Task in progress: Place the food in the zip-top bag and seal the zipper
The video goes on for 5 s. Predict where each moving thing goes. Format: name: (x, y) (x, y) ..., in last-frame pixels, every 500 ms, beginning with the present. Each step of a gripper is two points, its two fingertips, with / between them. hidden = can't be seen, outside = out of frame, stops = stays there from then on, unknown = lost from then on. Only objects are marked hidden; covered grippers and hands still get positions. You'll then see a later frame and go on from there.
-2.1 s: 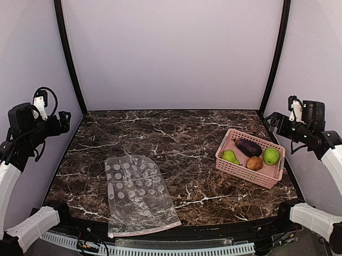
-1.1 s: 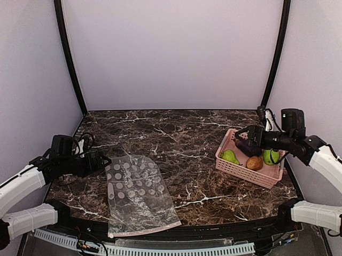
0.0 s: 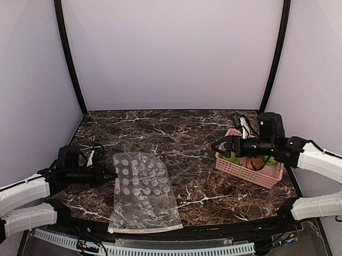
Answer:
clear dotted zip-top bag: (144, 194) (143, 179) (144, 166) (154, 164) (164, 163) (169, 164) stops
robot's left gripper: (117, 175)/(117, 175) (120, 150)/(120, 150) (121, 147)/(121, 147) (120, 153)/(122, 148) (115, 185)/(123, 177) (116, 180)/(125, 173) (119, 175)/(129, 168) (118, 178)/(128, 170) (118, 177)/(127, 168) (117, 175)/(127, 168) (127, 173)/(135, 169)
robot's right gripper: (212, 146)/(224, 146) (184, 164)/(198, 160) (169, 172)/(179, 169) (169, 167)/(169, 167) (183, 159)/(184, 159) (188, 158)/(203, 154) (155, 179)/(169, 163) (147, 188)/(159, 173) (151, 183)/(154, 180) (156, 184)/(156, 184) (156, 183)/(156, 183)

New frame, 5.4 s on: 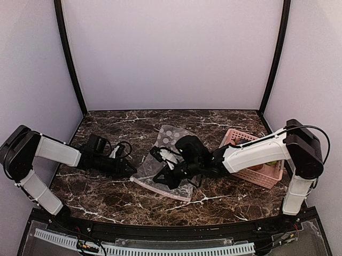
clear dotted zip-top bag: (171, 163) (170, 161) (168, 156) (165, 154) (165, 154) (163, 150) (172, 144) (168, 151) (164, 158) (160, 163) (156, 166)
robot's left gripper: (130, 175)/(137, 171) (135, 173)/(136, 172) (136, 159)/(136, 159) (136, 156)/(136, 156) (136, 156)/(136, 156) (131, 153)/(137, 147) (118, 122)/(132, 125) (133, 91)/(143, 101) (165, 121)/(161, 136) (172, 139)/(170, 144) (171, 141)/(171, 141)
robot's right gripper: (154, 181)/(154, 180) (155, 179)/(155, 178) (150, 179)/(155, 172) (134, 171)/(145, 156) (135, 173)/(143, 163) (144, 163)/(145, 163) (169, 133)/(170, 133) (175, 125)/(175, 124) (171, 149)/(171, 149) (169, 153)/(169, 153) (178, 153)/(180, 145)

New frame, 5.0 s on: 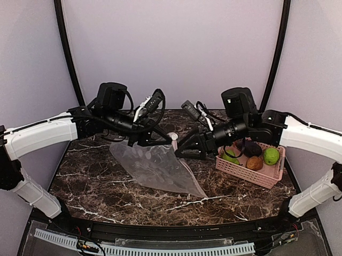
clear dotted zip-top bag: (156, 166) (153, 166) (152, 166) (152, 166) (152, 166) (152, 166) (151, 166) stops
robot's right gripper: (176, 154)/(178, 146) (174, 140)/(179, 134) (173, 138)/(176, 134) (174, 143)/(177, 139) (175, 141)/(176, 140) (175, 142)/(176, 141) (174, 144)/(175, 143) (174, 143)/(175, 142) (174, 142)/(174, 140) (172, 146)/(172, 145) (171, 144)/(171, 142)

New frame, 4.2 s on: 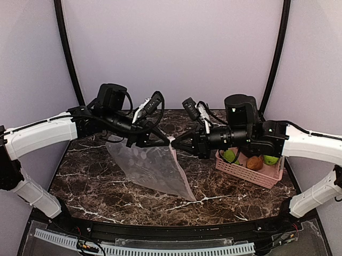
clear dotted zip-top bag: (151, 166) (150, 166) (148, 167) (145, 165) (142, 160) (140, 157) (137, 154) (134, 151) (135, 151) (139, 155) (142, 160)
robot's left gripper: (168, 142)/(168, 142) (166, 143)/(166, 143) (165, 139)/(165, 140) (158, 130)/(158, 131) (156, 127)/(156, 127) (152, 123)/(152, 123) (146, 115)/(147, 116) (142, 110)/(142, 110) (140, 108)/(140, 109) (153, 131)/(152, 132) (154, 138)/(154, 138)
robot's right gripper: (173, 144)/(173, 143) (172, 146)/(172, 145) (170, 144)/(171, 143) (170, 149)/(170, 148) (171, 152)/(172, 151) (171, 154)/(171, 153) (173, 163)/(174, 162) (176, 171)/(177, 170) (177, 176)/(179, 173) (188, 156)/(197, 146) (176, 165)/(182, 158)

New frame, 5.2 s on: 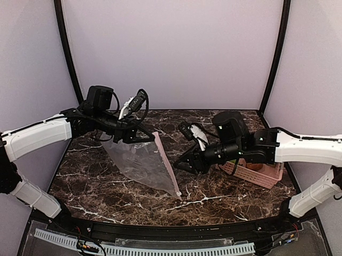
clear dotted zip-top bag: (142, 160) (142, 160) (140, 160) (152, 151) (158, 141) (156, 139) (153, 140) (150, 140) (154, 139) (153, 138) (150, 137)
robot's left gripper: (154, 138)/(154, 139) (154, 139)/(154, 139) (154, 139)/(154, 139) (152, 128)/(155, 136) (141, 117)/(148, 122) (159, 136)/(164, 139) (159, 142)/(163, 143) (159, 142)/(160, 143) (151, 138)/(152, 138) (147, 135)/(147, 135) (149, 132)/(149, 133)
robot's right gripper: (174, 166)/(179, 160) (171, 170)/(175, 165) (168, 168)/(170, 166) (177, 153)/(177, 152) (189, 127)/(189, 127) (165, 146)/(165, 146) (162, 144)/(163, 144) (161, 147)/(161, 147) (169, 144)/(169, 144) (180, 143)/(181, 143) (175, 140)/(194, 136)

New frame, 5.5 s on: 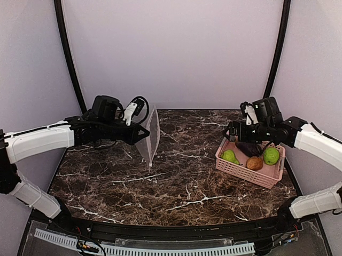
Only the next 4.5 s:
purple eggplant: (248, 147) (248, 147) (243, 146) (238, 145) (237, 145) (233, 145) (240, 133) (212, 136) (179, 143) (165, 142)
round green fruit: (271, 156) (271, 156) (272, 156) (269, 154) (268, 153) (265, 150) stops
robot's left gripper: (148, 133)/(149, 134) (150, 136)/(150, 136) (148, 135)/(149, 135) (146, 134)/(147, 134) (147, 134)/(147, 134) (147, 135)/(147, 135) (147, 135)/(147, 135) (149, 135)/(149, 135) (152, 138)/(153, 138) (154, 140)/(154, 140)
robot's right gripper: (224, 132)/(243, 135) (246, 142)/(263, 148) (241, 149)/(257, 152) (237, 152)/(254, 153) (235, 151)/(251, 149) (233, 151)/(246, 148) (238, 140)/(253, 137) (220, 140)/(236, 138) (176, 154)/(195, 150) (169, 151)/(188, 149)

